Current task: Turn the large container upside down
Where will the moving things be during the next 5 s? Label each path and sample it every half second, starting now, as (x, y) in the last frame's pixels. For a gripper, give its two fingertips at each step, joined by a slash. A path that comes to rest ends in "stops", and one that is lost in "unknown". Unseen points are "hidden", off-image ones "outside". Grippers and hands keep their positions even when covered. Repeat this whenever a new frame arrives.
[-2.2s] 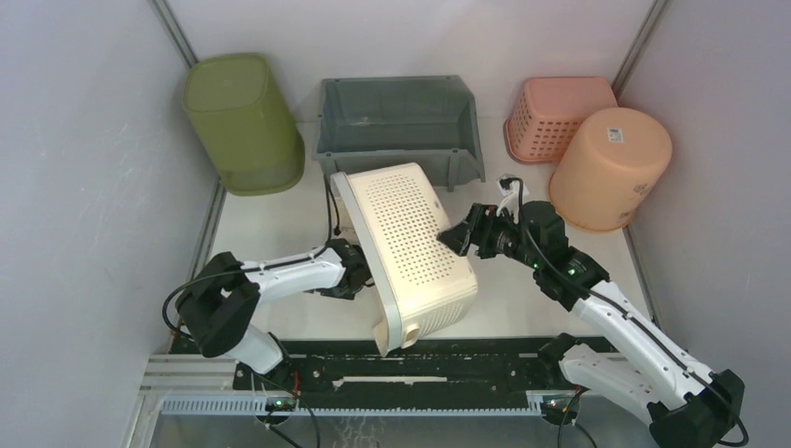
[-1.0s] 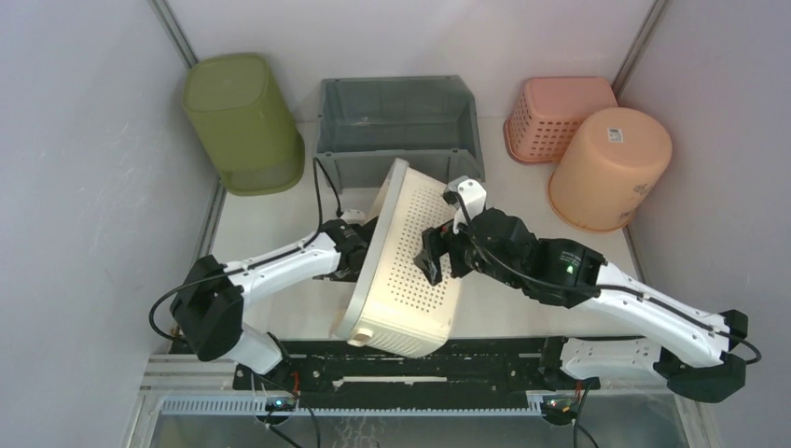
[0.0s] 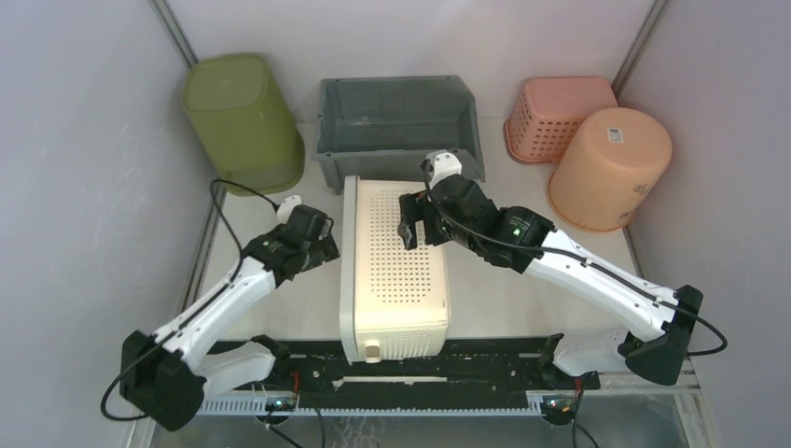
cream perforated basket: (394, 269) (394, 269) (394, 269) (394, 269) (394, 269) (393, 267) (397, 263) (429, 250) (483, 237) (518, 225) (512, 230)
robot's left gripper: (301, 262)/(330, 250) (276, 253)/(305, 235) (316, 241)/(338, 231) (360, 250)/(375, 241) (376, 248)/(381, 240) (373, 253)/(375, 248) (377, 247)/(377, 246) (410, 226)/(410, 225) (472, 204)/(471, 203) (490, 197)/(489, 196) (460, 233)/(457, 222)
robot's right gripper: (402, 229)/(436, 217) (407, 229)/(441, 218) (441, 230)/(475, 220) (455, 241)/(489, 233) (464, 242)/(497, 235) (466, 248)/(498, 242) (467, 248)/(498, 242) (481, 228)/(515, 224) (506, 209)/(543, 208) (521, 203)/(559, 204) (510, 214)/(545, 215)

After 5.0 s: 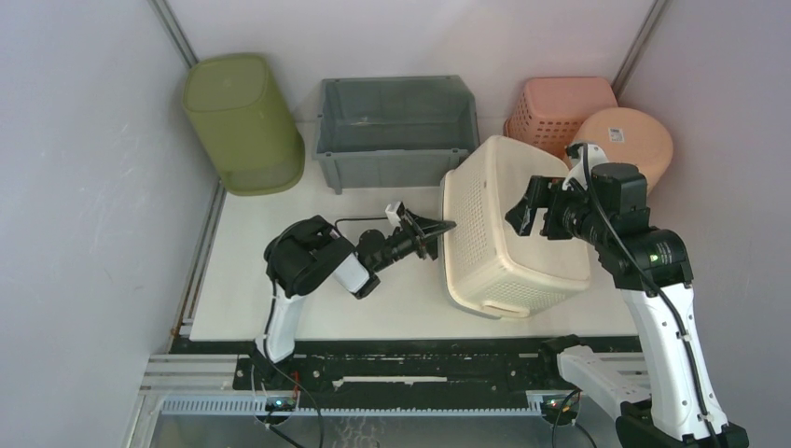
cream perforated basket: (512, 230) (514, 234) (515, 239) (510, 241) (508, 243) (508, 243) (508, 243) (507, 243) (484, 242) (420, 240) (349, 241)
robot's left gripper: (459, 235)/(456, 223) (454, 249)/(453, 238) (450, 255)/(451, 244) (443, 258)/(446, 248) (428, 269)/(436, 261) (400, 270)/(412, 265) (376, 262)/(388, 258) (360, 257)/(373, 253) (335, 242)/(348, 238) (332, 246)/(345, 243) (329, 251)/(342, 247)
robot's right gripper: (510, 214)/(545, 214) (506, 215)/(540, 214) (504, 218)/(538, 218) (502, 221)/(535, 221) (495, 225)/(527, 228) (488, 224)/(518, 225) (501, 218)/(534, 223) (535, 205)/(568, 219) (515, 199)/(544, 208) (445, 210)/(472, 212) (369, 206)/(395, 208)

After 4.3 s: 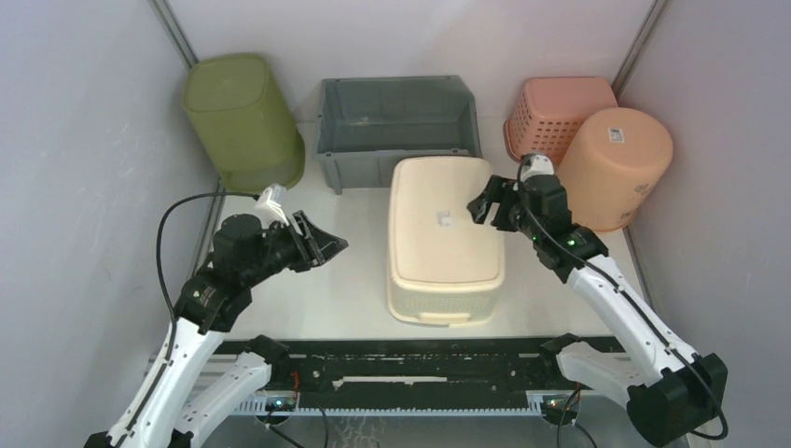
cream perforated basket: (445, 240) (373, 241) (302, 241) (246, 251) (241, 253) (236, 254) (231, 254) (225, 255) stops
robot's left gripper: (333, 245)/(346, 241) (331, 248)/(344, 244) (324, 255)/(336, 252) (319, 256)/(331, 253) (313, 252)/(326, 248) (311, 253)/(324, 250) (311, 255)/(323, 252) (311, 260)/(323, 258) (311, 261)/(324, 260) (317, 270)/(330, 268) (319, 272)/(331, 269)
robot's right gripper: (470, 206)/(498, 211) (398, 207)/(424, 208) (316, 206)/(341, 208) (271, 215)/(291, 217) (317, 262)/(337, 263) (316, 290)/(334, 290) (275, 270)/(285, 272) (317, 257)/(329, 260) (368, 147)/(388, 146) (399, 134)/(419, 135) (411, 148)/(430, 150)

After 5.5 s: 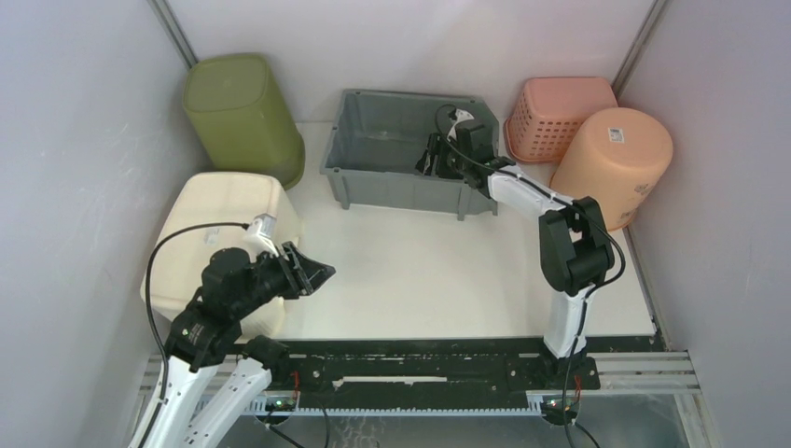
large grey bin: (412, 152) (412, 155) (412, 157) (409, 170) (405, 183) (404, 189) (405, 195) (407, 212) (408, 230) (408, 239) (408, 239)
robot's left gripper: (321, 270)/(333, 268) (320, 275)/(332, 273) (318, 281)/(329, 279) (317, 282)/(328, 280) (317, 282)/(328, 280) (317, 283)/(327, 281) (317, 283)/(327, 281) (317, 283)/(327, 281) (316, 284)/(327, 281) (315, 283)/(326, 281) (287, 272)/(299, 267)
robot's right gripper: (417, 167)/(436, 169) (386, 156)/(409, 152) (379, 170)/(401, 166) (386, 188)/(408, 184) (379, 207)/(402, 202) (401, 194)/(425, 192) (404, 224)/(427, 220) (401, 244)/(424, 240) (399, 266)/(423, 261) (399, 271)/(424, 264) (355, 238)/(382, 230)

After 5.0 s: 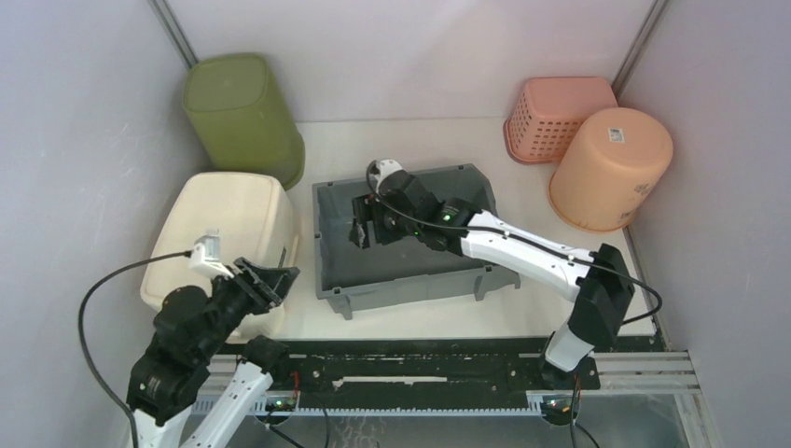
large grey bin: (408, 239) (408, 239) (408, 239) (408, 239) (410, 238) (414, 232) (415, 228) (413, 225) (410, 219) (405, 208) (398, 191)
robot's left gripper: (284, 271)/(297, 267) (269, 283)/(280, 280) (266, 292)/(277, 290) stops
robot's right gripper: (352, 237)/(379, 229) (312, 261)/(344, 251) (307, 264)/(336, 256) (320, 264)/(345, 258) (321, 262)/(333, 260) (334, 259)/(339, 257) (334, 259)/(339, 257) (331, 258)/(338, 256) (331, 251)/(338, 249) (322, 223)/(329, 221) (335, 181)/(341, 182)

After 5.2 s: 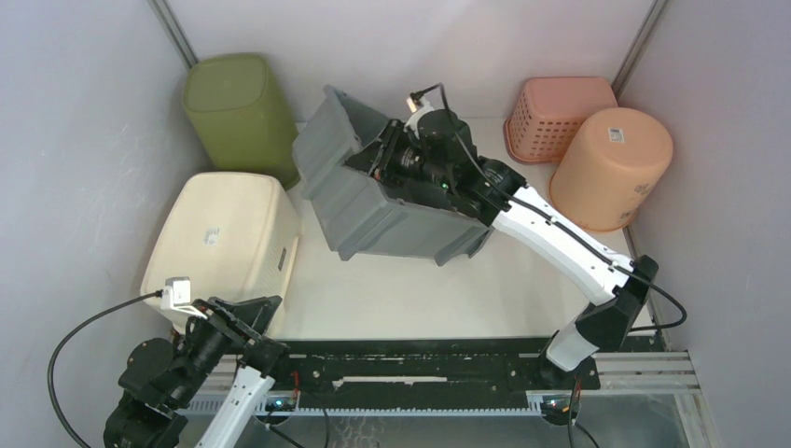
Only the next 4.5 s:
cream perforated basket: (221, 255) (221, 255) (221, 255) (221, 255) (221, 255) (221, 255) (221, 255) (208, 254) (201, 252) (198, 251)
large grey bin: (395, 183) (386, 184) (377, 185) (377, 186) (388, 188) (397, 190) (397, 191) (376, 196) (366, 198) (362, 199)
robot's left gripper: (268, 296)/(278, 294) (269, 295)/(280, 293) (271, 290)/(281, 288) (275, 286)/(286, 284) (278, 284)/(289, 282) (283, 282)/(293, 279) (285, 280)/(295, 278) stops
robot's right gripper: (345, 163)/(350, 166) (353, 114)/(355, 120) (378, 128)/(378, 133) (407, 137)/(407, 144) (425, 148)/(426, 158) (441, 162)/(446, 172) (448, 168)/(455, 178) (455, 198)/(463, 208) (451, 205)/(458, 215) (450, 207)/(457, 217)

